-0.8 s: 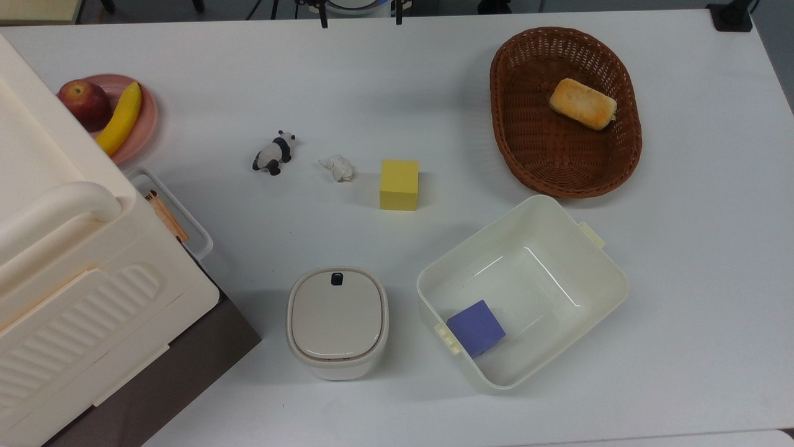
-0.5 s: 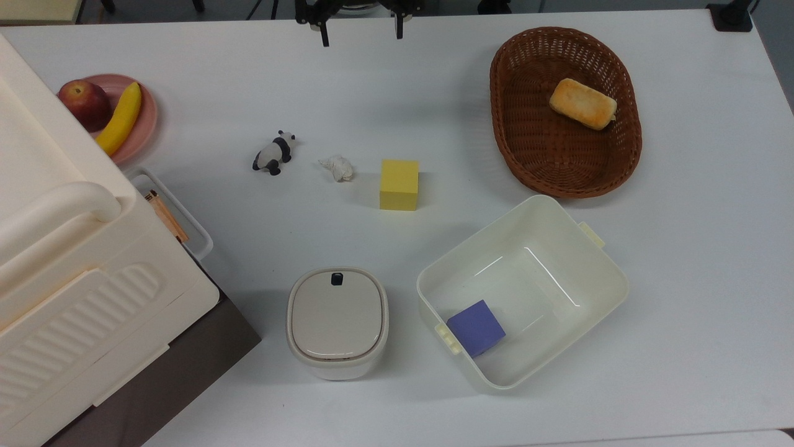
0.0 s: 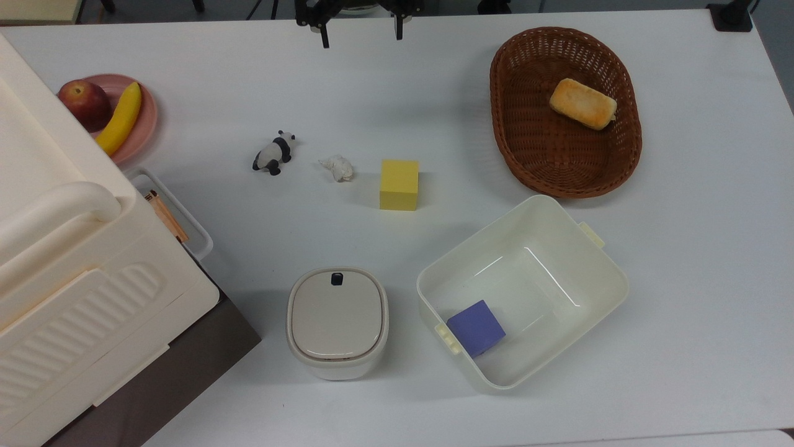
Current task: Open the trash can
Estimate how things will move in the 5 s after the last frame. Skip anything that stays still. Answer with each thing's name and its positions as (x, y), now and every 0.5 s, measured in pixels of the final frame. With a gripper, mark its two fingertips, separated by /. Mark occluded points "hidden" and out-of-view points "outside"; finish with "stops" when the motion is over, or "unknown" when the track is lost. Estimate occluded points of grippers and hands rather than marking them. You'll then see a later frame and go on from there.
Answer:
gripper: (331, 44)/(397, 37) (331, 45)/(397, 38) (361, 117)/(379, 116) (359, 262)/(360, 262) (342, 285)/(343, 285) (336, 283)/(337, 283) (336, 278)/(336, 278) (336, 277)/(337, 277) (335, 280)/(335, 280) (328, 262)/(331, 262) (331, 98)/(389, 97)

